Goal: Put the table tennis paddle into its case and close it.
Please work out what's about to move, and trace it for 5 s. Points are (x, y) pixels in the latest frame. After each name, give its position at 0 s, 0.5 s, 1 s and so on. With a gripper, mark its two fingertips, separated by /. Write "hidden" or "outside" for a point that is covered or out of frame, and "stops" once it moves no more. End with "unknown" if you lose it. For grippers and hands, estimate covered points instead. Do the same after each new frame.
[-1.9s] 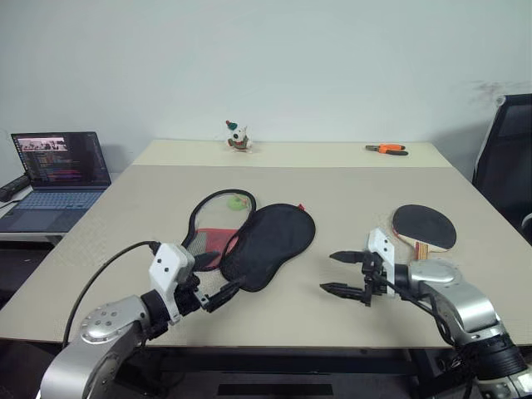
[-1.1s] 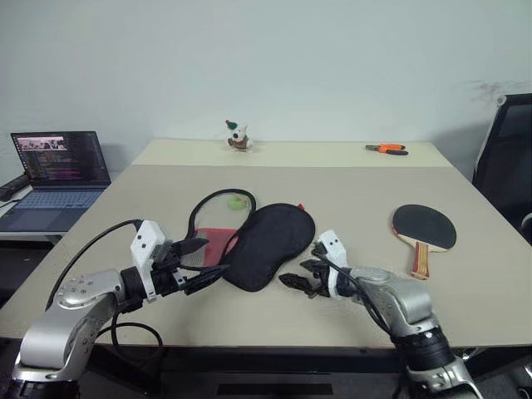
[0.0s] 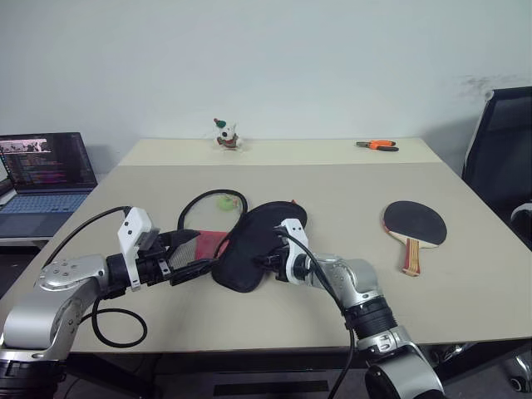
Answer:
black and red paddle case: (241, 239) (267, 237) (288, 240) stops
table tennis paddle: (415, 230) (418, 230) (416, 230) (415, 229) (415, 229) (415, 229) (411, 225) (393, 228) (396, 248) (393, 245) (391, 212)
green plush zipper charm: (227, 203) (238, 203) (254, 206) (256, 206) (256, 206) (256, 206) (251, 208) (255, 207) (258, 207) (255, 208) (253, 207)
left gripper: (201, 233)/(219, 260) (224, 230)/(240, 260) (241, 232)/(253, 263) (240, 230)/(253, 261) (245, 226)/(257, 257) (249, 223)/(261, 253) (250, 222)/(261, 252) (249, 224)/(259, 254) (251, 223)/(263, 254) (253, 224)/(263, 254) (241, 225)/(253, 255)
right gripper: (255, 258)/(253, 261) (300, 255)/(298, 259) (329, 257)/(327, 260) (339, 247)/(337, 252) (364, 238)/(362, 251) (390, 229)/(387, 250) (396, 229)/(391, 244) (407, 241)/(402, 253) (416, 264)/(409, 276) (411, 258)/(402, 267) (407, 230)/(398, 235)

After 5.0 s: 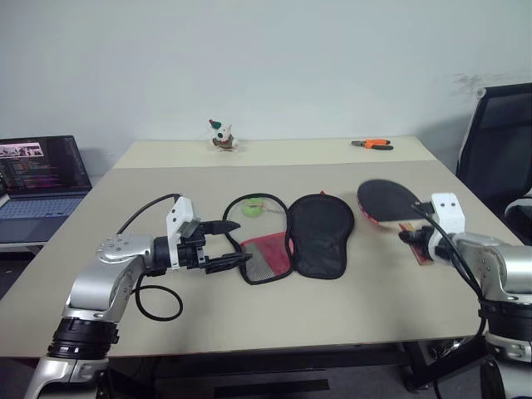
black and red paddle case: (289, 237) (291, 236) (293, 235) (294, 235) (296, 235) (295, 235) (296, 235) (318, 227) (323, 231) (323, 232) (315, 233)
table tennis paddle: (391, 212) (362, 215) (332, 219) (326, 222) (327, 224) (326, 224) (326, 224) (327, 224) (324, 224) (323, 224) (315, 225)
left gripper: (241, 225)/(253, 255) (234, 226)/(247, 256) (227, 227)/(241, 256) (221, 224)/(237, 251) (214, 219)/(233, 243) (219, 233)/(226, 243) (239, 236)/(240, 239) (292, 204)/(294, 206) (283, 202)/(285, 205) (261, 209)/(262, 212) (253, 210)/(254, 213)
right gripper: (407, 230)/(398, 235) (374, 233)/(365, 238) (341, 236)/(331, 241) (331, 236)/(316, 246) (326, 235)/(301, 253) (332, 230)/(311, 254) (341, 228)/(324, 256) (352, 228)/(334, 253) (371, 230)/(348, 241) (359, 237)/(339, 243) (339, 239)/(323, 244)

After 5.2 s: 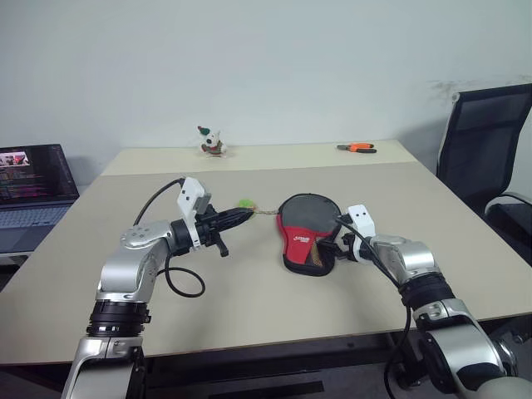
black and red paddle case: (309, 234) (302, 233) (296, 240) (291, 259) (286, 277) (286, 284) (286, 283) (287, 282) (288, 284) (293, 284) (294, 284)
table tennis paddle: (309, 225) (302, 226) (296, 233) (292, 249) (288, 265) (288, 272) (288, 272) (288, 272) (290, 272) (295, 271) (296, 271)
green plush zipper charm: (246, 209) (240, 210) (237, 212) (238, 217) (239, 223) (239, 225) (240, 225) (242, 224) (243, 224) (251, 223) (252, 224)
left gripper: (253, 209)/(254, 213) (252, 219)/(252, 223) (250, 234)/(251, 237) (249, 252)/(250, 256) (248, 271)/(249, 275) (247, 275)/(248, 279) (243, 263)/(247, 272) (233, 241)/(246, 259) (228, 232)/(246, 253) (224, 212)/(246, 227) (236, 217)/(256, 233)
right gripper: (331, 238)/(317, 244) (317, 239)/(309, 244) (307, 248)/(304, 252) (303, 268)/(301, 272) (300, 288)/(297, 292) (306, 291)/(297, 299) (318, 272)/(298, 287) (320, 241)/(300, 263) (307, 231)/(288, 254) (291, 256)/(272, 278) (292, 254)/(271, 275)

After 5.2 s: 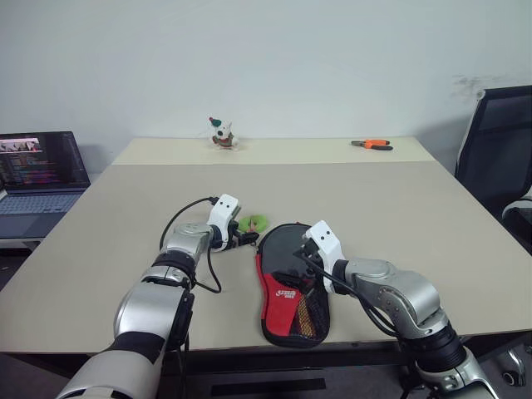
green plush zipper charm: (253, 224) (255, 223) (255, 216) (276, 215) (301, 215) (335, 223) (353, 235) (357, 245) (356, 250) (359, 252) (361, 251)
left gripper: (241, 219)/(259, 235) (250, 227)/(254, 230) (251, 220)/(254, 222) (272, 217)/(275, 220) (297, 217)/(301, 220) (330, 222)/(333, 225) (346, 230)/(349, 233) (337, 226)/(341, 235) (303, 206)/(312, 225) (296, 237)/(304, 257) (297, 247)/(305, 268)
right gripper: (293, 254)/(271, 274) (287, 262)/(269, 279) (282, 269)/(265, 284) (281, 277)/(263, 292) (281, 285)/(262, 301) (280, 290)/(260, 307) (277, 291)/(256, 308) (272, 287)/(253, 307) (286, 271)/(270, 296) (338, 247)/(324, 272) (356, 245)/(346, 261)

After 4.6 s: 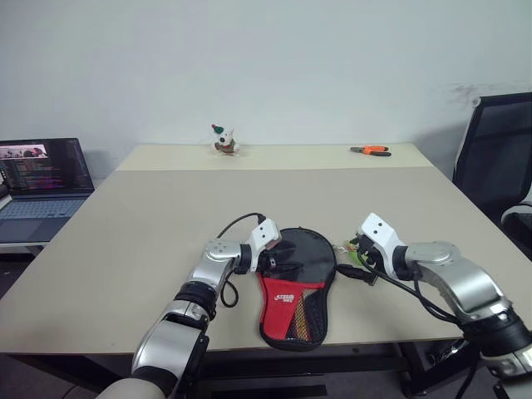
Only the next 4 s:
black and red paddle case: (296, 288) (298, 288) (300, 288) (303, 288) (305, 289) (309, 290) (311, 290) (302, 289) (303, 287)
table tennis paddle: (298, 275) (299, 275) (302, 276) (305, 277) (307, 277) (311, 277) (313, 278) (303, 276) (304, 275)
green plush zipper charm: (360, 252) (361, 250) (369, 262) (377, 273) (371, 309) (358, 357) (340, 382) (305, 369) (314, 365)
left gripper: (296, 246)/(303, 266) (297, 248)/(305, 268) (301, 253)/(308, 275) (306, 258)/(311, 281) (310, 259)/(315, 282) (316, 259)/(321, 282) (321, 258)/(326, 282) (300, 253)/(308, 275) (244, 250)/(257, 269)
right gripper: (349, 242)/(335, 267) (357, 245)/(348, 259) (369, 258)/(363, 268) (381, 271)/(378, 277) (379, 308)/(376, 315) (368, 358)/(365, 364) (351, 385)/(348, 391) (355, 295)/(350, 314) (360, 241)/(352, 258)

